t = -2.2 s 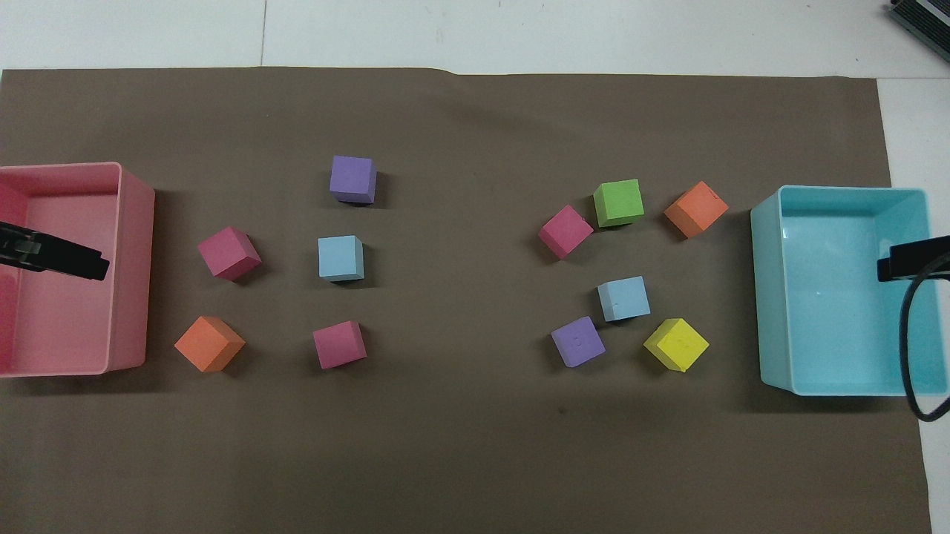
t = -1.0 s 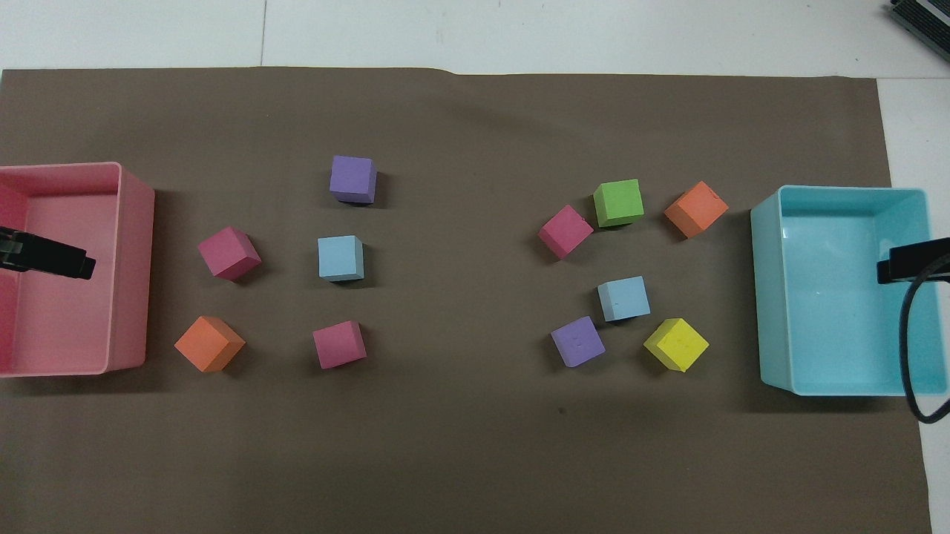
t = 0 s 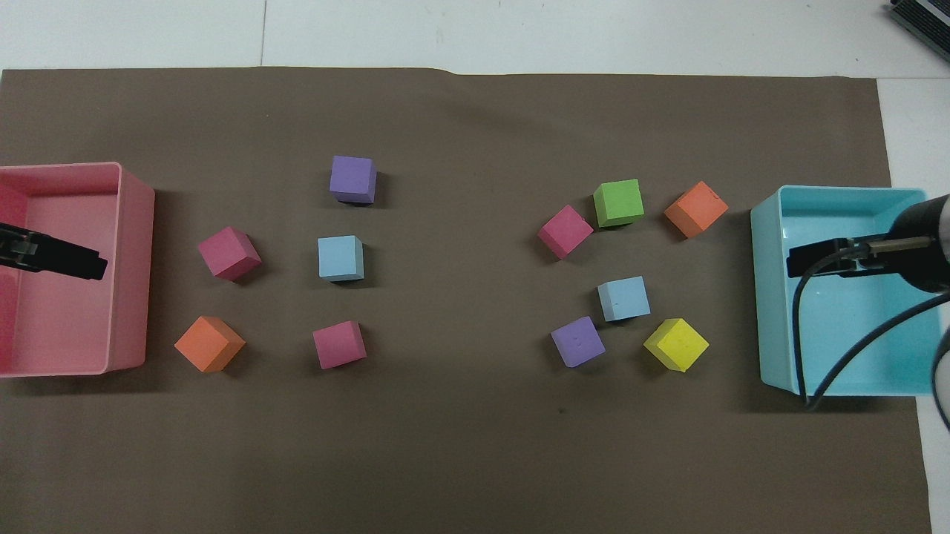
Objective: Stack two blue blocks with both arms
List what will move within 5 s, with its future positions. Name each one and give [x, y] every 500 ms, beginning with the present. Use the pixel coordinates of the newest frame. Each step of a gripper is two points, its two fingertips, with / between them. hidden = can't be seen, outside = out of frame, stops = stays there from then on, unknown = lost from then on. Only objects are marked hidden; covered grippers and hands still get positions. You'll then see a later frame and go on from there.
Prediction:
robot's right gripper: [882, 260]/[797, 265] [792, 258]/[718, 269] [745, 265]/[679, 277] [683, 271]/[626, 283] [659, 277]/[606, 290] [652, 283]/[603, 300] [656, 289]/[607, 304] [658, 290]/[609, 304] [651, 286]/[606, 299] [642, 289]/[612, 297] [645, 279]/[615, 289]

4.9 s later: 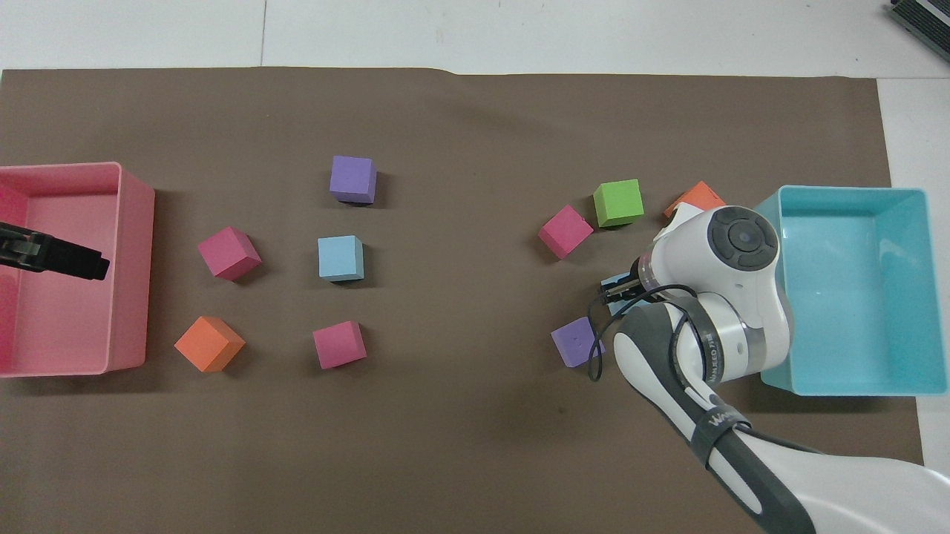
light blue block: [626, 292] [638, 283] [636, 279] [601, 276] [549, 273] [498, 276] [464, 281] [457, 285] hidden hidden [459, 289]
robot's right gripper: [643, 284]/[613, 294] [659, 271]/[626, 282] [650, 270]/[615, 279] [602, 264]/[566, 272] [526, 266]/[490, 271] [485, 273]/[451, 277] [473, 282]/[440, 287] [472, 280]/[439, 283] [475, 281]/[443, 285] [477, 283]/[441, 287] [486, 272]/[432, 278]

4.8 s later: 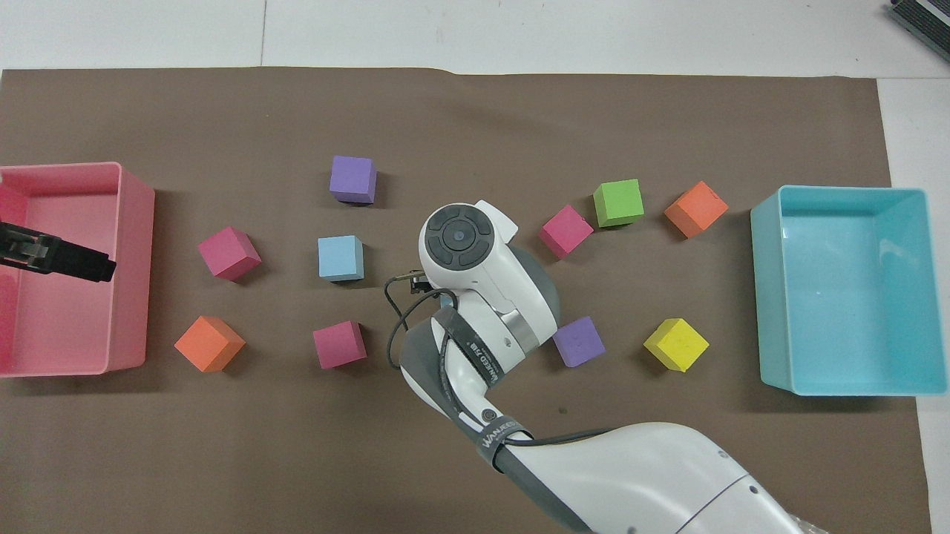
robot's left gripper: [99, 268]/[17, 250] [99, 268]/[17, 251] [135, 266]/[52, 251] [202, 249]/[123, 236] [279, 232]/[208, 224] [342, 237]/[280, 237] [355, 239]/[299, 241] [358, 238]/[305, 242] [362, 242]/[310, 247] [361, 244]/[310, 249] [353, 246]/[322, 249]
robot's right gripper: [486, 278]/[434, 285] [487, 263]/[429, 269] [543, 261]/[481, 268] [562, 264]/[510, 271] [545, 278]/[500, 275] [526, 285]/[508, 282] [514, 284]/[514, 284] [508, 288]/[507, 288] stops

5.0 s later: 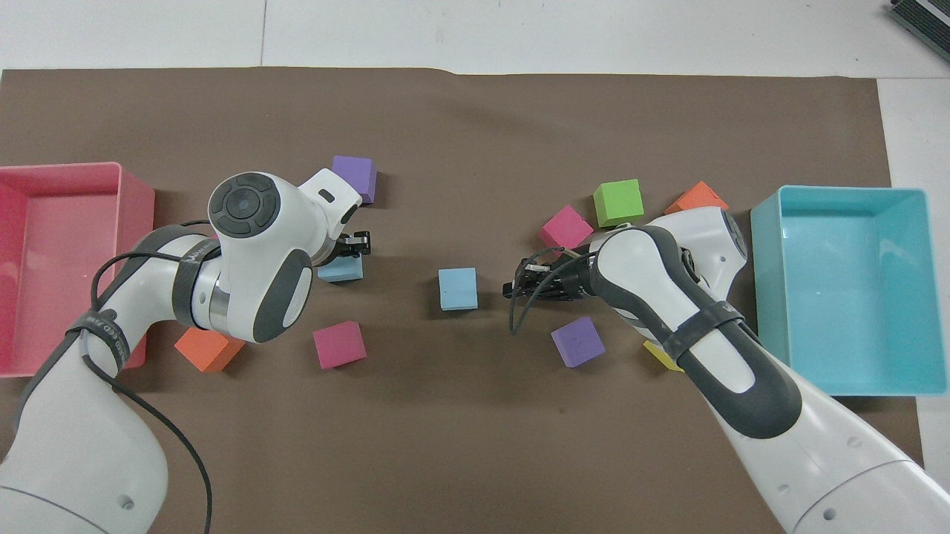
light blue block: [341, 258] [342, 258] [351, 259] [389, 267] [416, 265] [439, 268] [451, 273] [453, 276] [456, 281] stops
robot's left gripper: [353, 246]/[322, 249] [353, 245]/[322, 248] [355, 243]/[322, 245] [406, 257]/[372, 259] [433, 247]/[399, 250] [466, 255]/[431, 259] [465, 259]/[431, 262] [472, 263]/[438, 266] stops

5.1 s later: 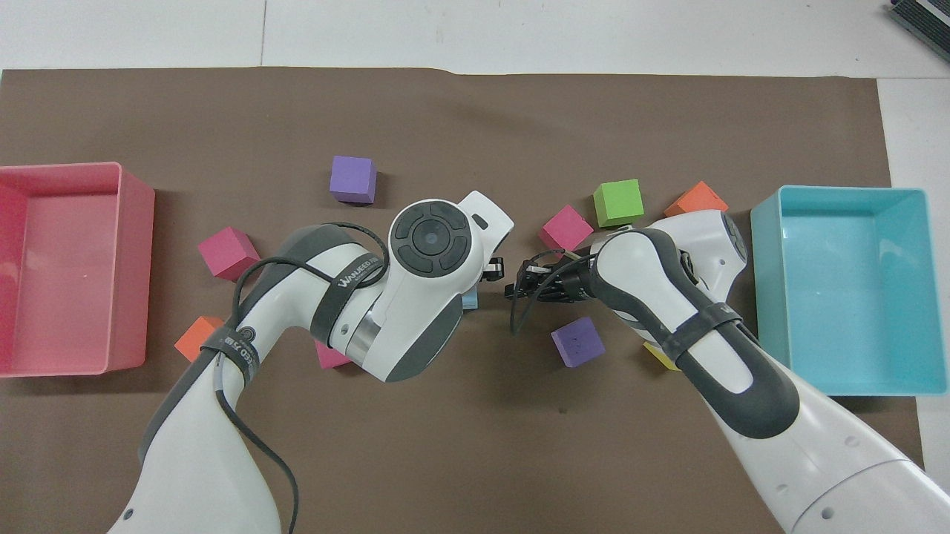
robot's left gripper: [472, 271]/[439, 273] [472, 272]/[439, 274] [477, 272]/[434, 274] [483, 271]/[427, 274] [483, 265]/[425, 268] [449, 267]/[386, 268] [342, 264]/[273, 261] [232, 260]/[157, 258] [137, 258]/[53, 256] [98, 249]/[12, 248] [98, 251]/[11, 250]
robot's right gripper: [509, 292]/[508, 291] [509, 291]/[508, 291] [509, 291]/[508, 291] [509, 291]/[508, 291] [508, 291]/[508, 291] [508, 291]/[508, 291] [531, 283]/[521, 280] [593, 267]/[546, 262] [671, 247]/[612, 256] [774, 221]/[701, 231] [902, 242]/[815, 244]

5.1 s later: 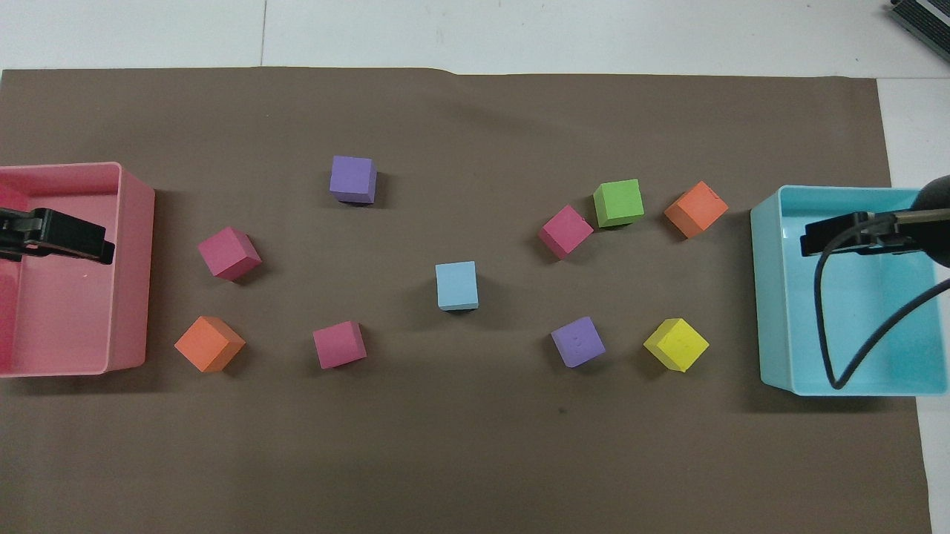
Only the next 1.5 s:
robot's right gripper: [922, 244]/[834, 243] outside/[873, 263] outside/[878, 265] outside/[883, 271]

